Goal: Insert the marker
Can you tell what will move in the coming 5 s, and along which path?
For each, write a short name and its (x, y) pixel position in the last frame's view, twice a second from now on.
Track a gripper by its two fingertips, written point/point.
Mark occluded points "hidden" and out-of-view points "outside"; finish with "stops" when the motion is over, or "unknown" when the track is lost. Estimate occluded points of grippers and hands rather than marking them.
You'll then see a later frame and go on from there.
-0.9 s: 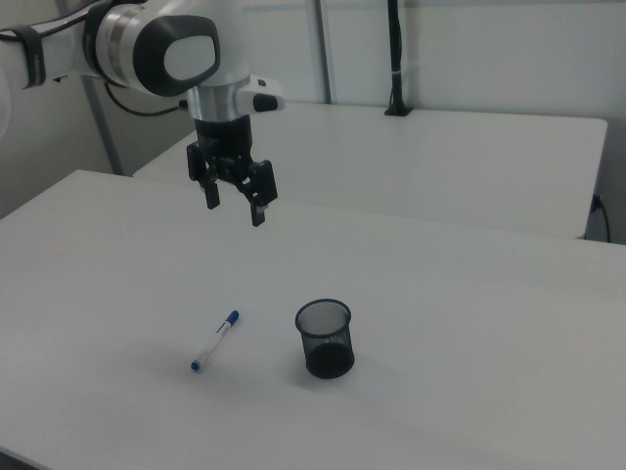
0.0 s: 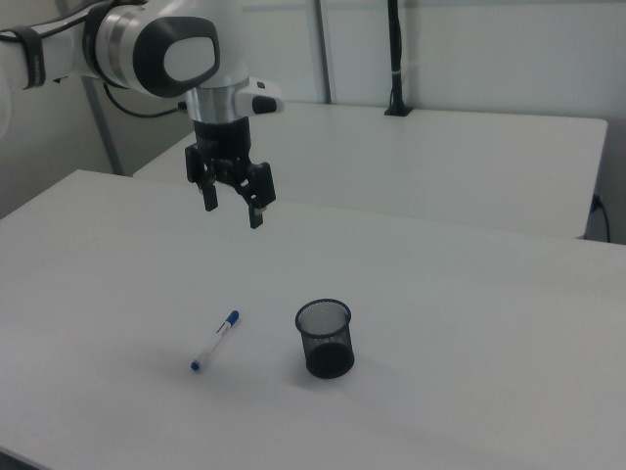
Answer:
blue and white marker: (215, 341) (215, 341) (215, 341) (215, 341) (215, 341) (215, 341) (215, 339) (216, 335) (219, 327) (248, 288) (276, 252)
gripper: (257, 226)/(215, 210) (249, 237)/(208, 222) (234, 271)/(193, 258) (253, 302)/(214, 290) (247, 313)/(212, 303) (239, 323)/(211, 316) (236, 328)/(216, 323) (232, 326)/(225, 324) (236, 315)/(229, 313) (255, 276)/(248, 274) (299, 231)/(292, 229)

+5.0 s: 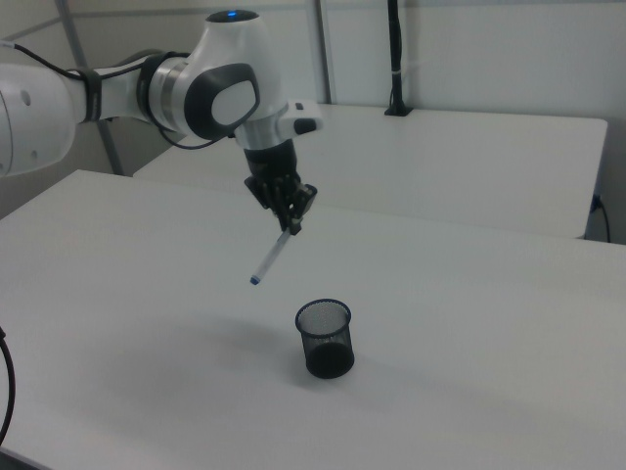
blue and white marker: (275, 252) (306, 262) (338, 272) (361, 282) (349, 291) (338, 300) (332, 320) (331, 330) stops
gripper: (297, 232)/(289, 230) (357, 230)/(349, 227) (372, 243)/(364, 240) (387, 264)/(379, 262) (362, 272)/(355, 270) (354, 275)/(344, 271) (365, 276)/(330, 263) (355, 270)/(316, 255) (275, 238)/(233, 226) (238, 218)/(194, 207) (243, 208)/(200, 195)

